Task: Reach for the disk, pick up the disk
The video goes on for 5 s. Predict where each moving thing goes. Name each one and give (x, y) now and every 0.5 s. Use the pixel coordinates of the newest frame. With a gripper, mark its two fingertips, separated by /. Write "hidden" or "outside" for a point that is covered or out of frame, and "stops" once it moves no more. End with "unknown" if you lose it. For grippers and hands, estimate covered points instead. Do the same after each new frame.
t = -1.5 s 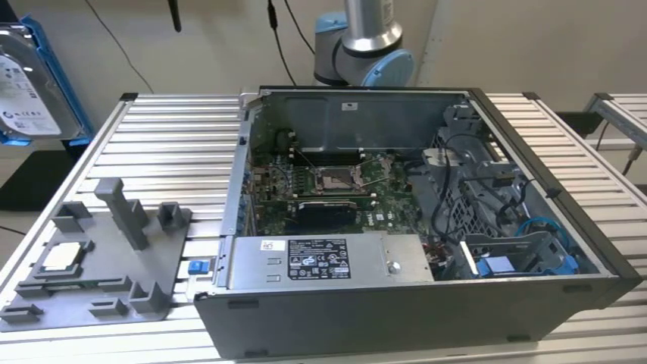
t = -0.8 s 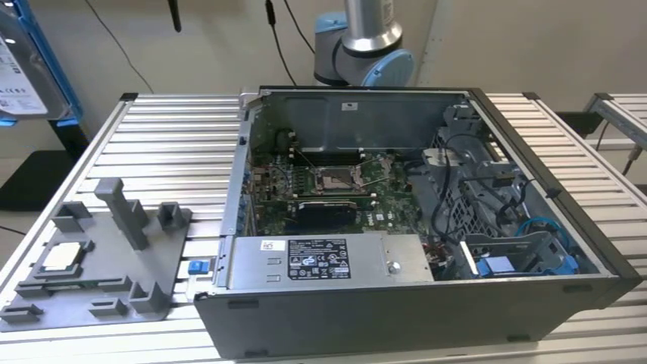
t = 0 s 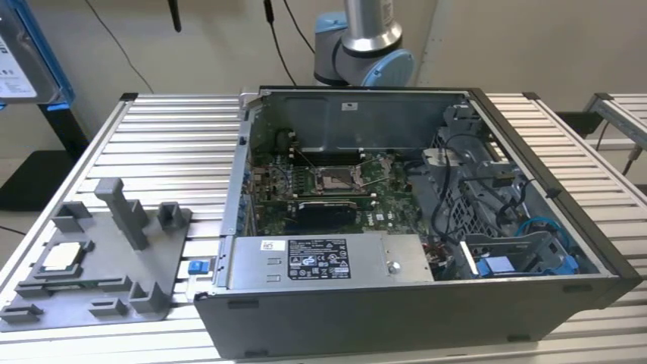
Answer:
hard disk in blue caddy: (0, 44) (2, 44) (5, 44) (7, 44) (13, 43) (35, 43) (56, 43) (75, 43) (95, 43) (116, 43) (136, 43)
gripper: outside outside outside outside outside (11, 33)/(11, 33) (33, 33)/(33, 33) (55, 33)/(55, 33) (77, 33)/(77, 33) (98, 34)/(98, 34) (120, 34)/(120, 34)

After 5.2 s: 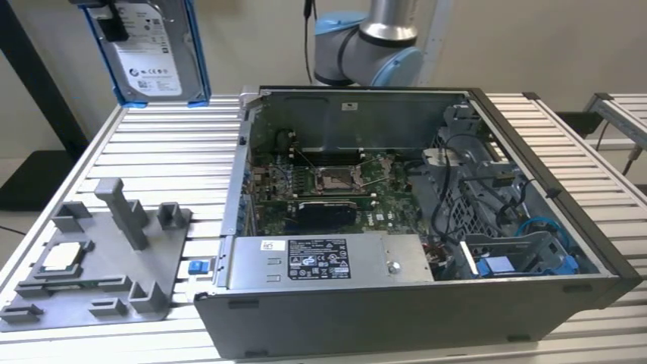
hard disk in blue caddy: (145, 42) (164, 42) (184, 42) (204, 42) (224, 42) (245, 42) (266, 42) (287, 42) (308, 42) (329, 42) (349, 42)
gripper: (128, 34)/(128, 34) (149, 34)/(149, 34) (170, 34)/(170, 34) (191, 34)/(191, 34) (211, 34)/(211, 34) (231, 35)/(231, 35) (251, 35)/(251, 35) (270, 35)/(270, 35) (290, 35)/(290, 35) (309, 35)/(309, 35) (328, 36)/(328, 36)

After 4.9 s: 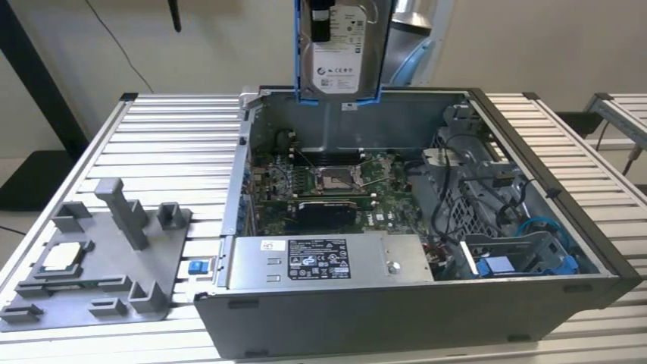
hard disk in blue caddy: (345, 42) (364, 42) (381, 41) (395, 41) (409, 41) (423, 41) (429, 41) (431, 41) (433, 41) (442, 41) (450, 42)
gripper: (325, 35)/(325, 35) (344, 36)/(344, 36) (362, 36)/(362, 36) (381, 36)/(381, 36) (399, 36)/(399, 36) (407, 36)/(407, 36) (408, 36)/(408, 36) (409, 36)/(409, 36) (410, 36)/(410, 36) (421, 36)/(421, 36) (428, 36)/(428, 36)

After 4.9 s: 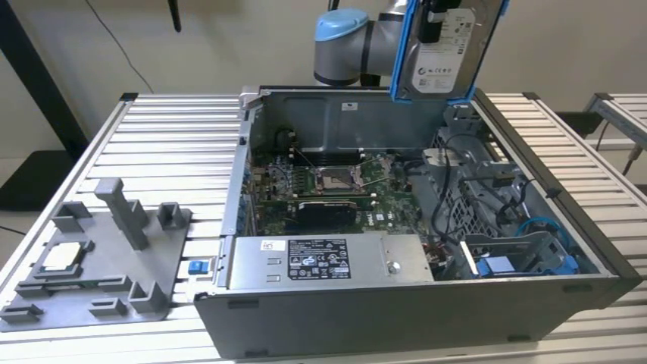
hard disk in blue caddy: (450, 41) (451, 43) (452, 44) (454, 45) (458, 49) (462, 52) (465, 54) (471, 56) (479, 59) (489, 62) (499, 67)
gripper: (428, 36)/(428, 36) (429, 36)/(429, 36) (429, 37)/(429, 37) (432, 40)/(432, 40) (435, 44)/(435, 44) (438, 47)/(438, 47) (440, 49)/(440, 49) (443, 52)/(443, 52) (454, 56)/(454, 56) (466, 60)/(466, 60) (474, 65)/(474, 65)

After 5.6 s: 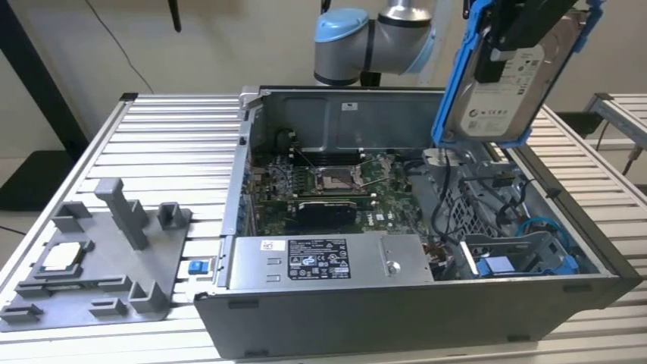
hard disk in blue caddy: (510, 76) (520, 84) (532, 94) (546, 109) (555, 119) (563, 131) (572, 145) (570, 155) (568, 166) (572, 169) (576, 172)
gripper: (484, 74)/(484, 74) (494, 82)/(494, 82) (507, 92)/(507, 92) (517, 103)/(517, 103) (526, 115)/(526, 115) (536, 128)/(536, 128) (544, 142)/(544, 142) (547, 154)/(547, 154) (543, 161)/(543, 161) (547, 168)/(547, 168) (556, 173)/(556, 173)

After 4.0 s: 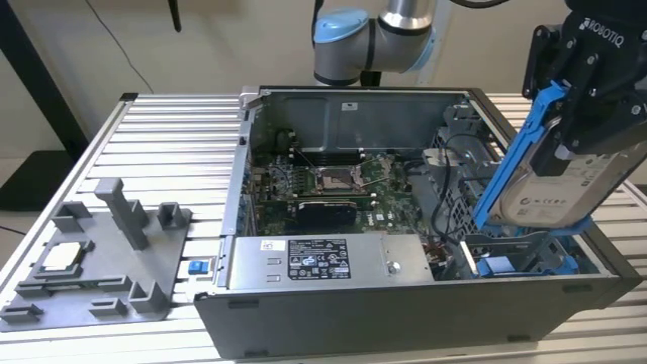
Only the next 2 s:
hard disk in blue caddy: (568, 166) (572, 169) (576, 172) (580, 176) (583, 179)
gripper: (543, 161)/(543, 161) (547, 168)/(547, 168) (556, 173)/(556, 173) stops

